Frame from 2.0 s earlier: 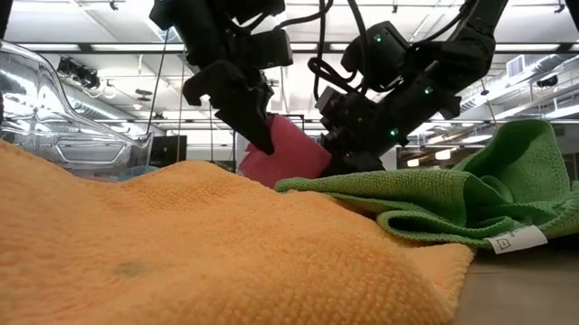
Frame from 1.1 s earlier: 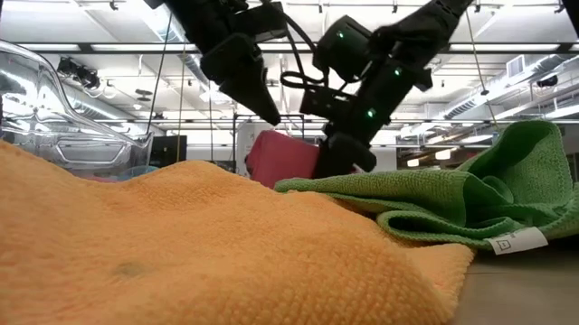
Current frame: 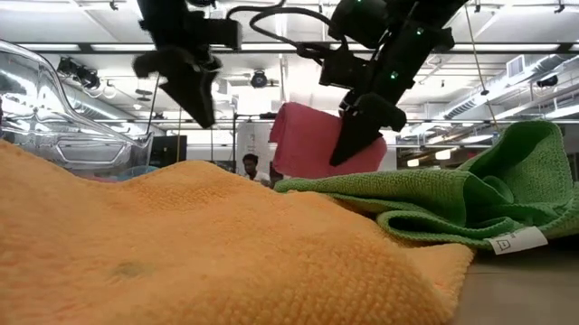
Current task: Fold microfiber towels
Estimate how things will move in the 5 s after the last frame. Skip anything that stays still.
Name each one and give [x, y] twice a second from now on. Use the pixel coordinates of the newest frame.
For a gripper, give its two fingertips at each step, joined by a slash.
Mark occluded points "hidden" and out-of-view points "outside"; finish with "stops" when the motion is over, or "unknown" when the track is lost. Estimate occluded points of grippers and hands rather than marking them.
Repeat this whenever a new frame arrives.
pink microfiber towel: [326, 143] [317, 132] [303, 118] [290, 107] [291, 109] [290, 107] [287, 105] [270, 107] [196, 77] [84, 42] [9, 33]
robot's left gripper: [213, 124]/[209, 127] [137, 107]/[126, 102] [155, 97]/[145, 92] [235, 64]/[232, 59] [279, 60]/[285, 50] [283, 87]/[288, 84] [277, 94]/[279, 93] [271, 95]/[272, 94] [209, 72]/[209, 70] [56, 18]/[53, 12] outside
robot's right gripper: [334, 164]/[334, 163] [332, 156]/[331, 156] [297, 127]/[297, 127] [294, 126]/[295, 127] [295, 127]/[296, 128] [292, 124]/[293, 125] [291, 123]/[291, 123] [298, 126]/[299, 128] [329, 96]/[328, 100] [322, 103]/[323, 107] [320, 104]/[322, 108]

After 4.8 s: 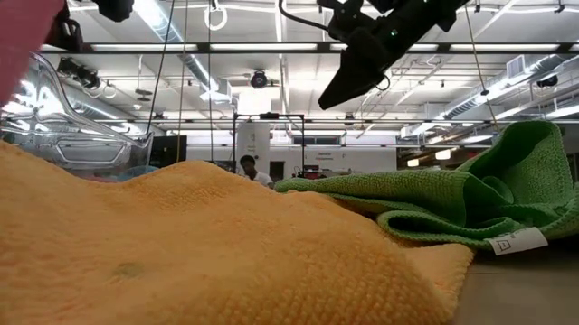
pink microfiber towel: [11, 36] [7, 29] hidden hidden hidden hidden hidden hidden hidden [2, 65] [1, 88]
robot's right gripper: [320, 105]/[322, 108] [319, 104]/[321, 107] [317, 104]/[321, 108] [316, 103]/[323, 110] [314, 95]/[323, 102] [313, 89]/[322, 96] [320, 106]/[328, 111] [317, 108]/[325, 114] [316, 103]/[324, 110] stops

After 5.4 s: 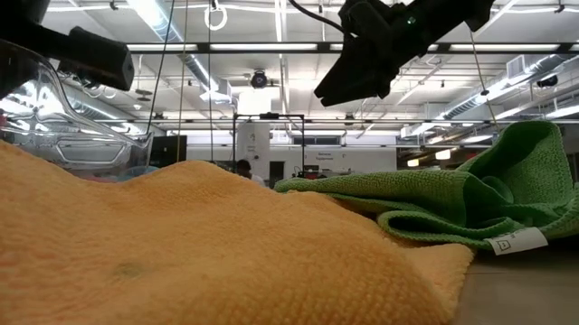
pink microfiber towel: [1, 120] hidden [4, 135] [13, 138] [27, 152] stops
robot's left gripper: outside outside outside [31, 153]/outside outside outside [216, 56]/[214, 57] [259, 84]/[259, 84] [276, 129]/[276, 129] [253, 120]/[253, 120] [221, 151]/[223, 150]
robot's right gripper: [317, 96]/[323, 105] [316, 96]/[323, 104] [316, 96]/[323, 104] [316, 95]/[323, 103] [314, 93]/[321, 102] [315, 94]/[321, 101] [315, 95]/[322, 102] [321, 109]/[326, 112] [320, 116]/[324, 119] [315, 117]/[318, 118] [317, 123]/[319, 125]

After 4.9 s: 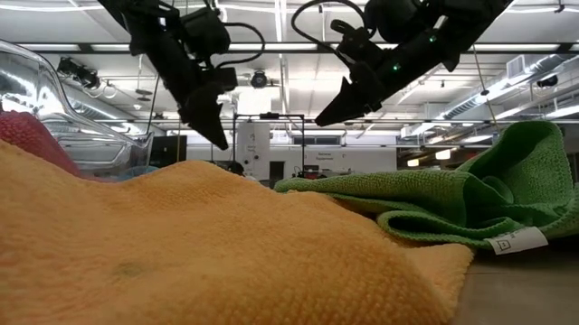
blue microfiber towel: [147, 178] [147, 178] [149, 178] [181, 178] [228, 173] [259, 165] [274, 159] [277, 158] [279, 160] [303, 172] [317, 178]
robot's left gripper: [226, 148]/[227, 148] [198, 166]/[204, 167] [191, 198]/[198, 199] [232, 176]/[232, 176] [271, 153]/[271, 153] [298, 130]/[298, 130] [310, 114]/[310, 114] [311, 113]/[311, 113] [306, 117]/[307, 116] [273, 129]/[275, 123] [267, 136]/[265, 130]
robot's right gripper: [316, 123]/[319, 125] [317, 125]/[320, 126] [316, 124]/[318, 125] [317, 125]/[319, 126] [319, 128]/[320, 128] [327, 137]/[329, 141] [326, 136]/[328, 140] [319, 127]/[320, 130] [321, 130]/[321, 130] [350, 149]/[350, 149] [382, 158]/[382, 158]

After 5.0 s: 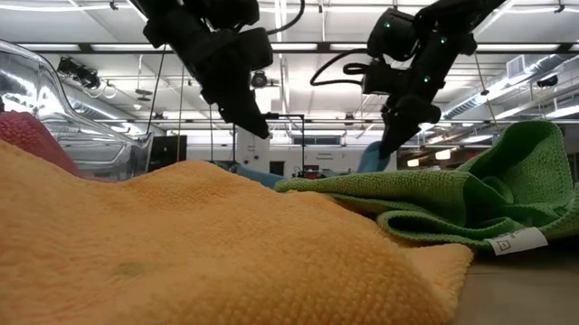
blue microfiber towel: [317, 178] [327, 181] [328, 183] [328, 185] [324, 170] hidden hidden hidden hidden hidden hidden
robot's left gripper: [267, 136]/[265, 130] [261, 159]/[254, 163] [264, 170]/[259, 173] [278, 189]/[276, 194] [318, 134]/[318, 133] [316, 126]/[314, 124] [277, 186]/[274, 187] [277, 189]/[278, 193] [246, 179]/[244, 180] [257, 195]/[243, 206] [249, 204]/[237, 213]
robot's right gripper: [382, 158]/[382, 158] [408, 165]/[408, 162] [410, 163]/[412, 155] [389, 132]/[392, 127] [377, 144]/[374, 145] [384, 167]/[381, 168] [386, 185]/[386, 183] [376, 176]/[376, 175] stops

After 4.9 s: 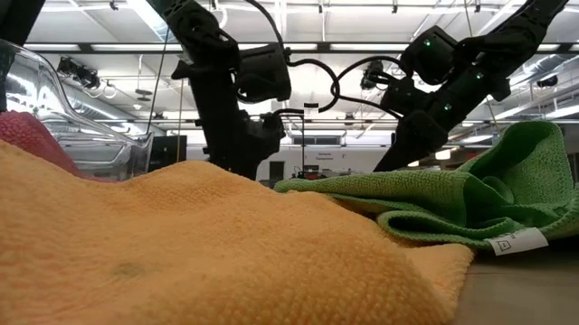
robot's left gripper: [251, 201]/[239, 210] [257, 186]/[256, 186] [298, 178]/[297, 178] [293, 181]/[291, 185] [254, 175]/[249, 177] [261, 185]/[251, 189] [264, 201]/[253, 208] [264, 213]/[261, 215] [270, 159]/[269, 159] [312, 122]/[310, 122] [302, 170]/[295, 171]
robot's right gripper: [375, 175]/[375, 174] [375, 174]/[375, 174] [374, 173]/[374, 173] [373, 171]/[371, 172] [368, 185]/[354, 181] [358, 177]/[347, 173] [359, 179]/[348, 176] [358, 179]/[348, 176] [355, 181]/[348, 176] [365, 178]/[358, 173] [371, 179]/[367, 175]

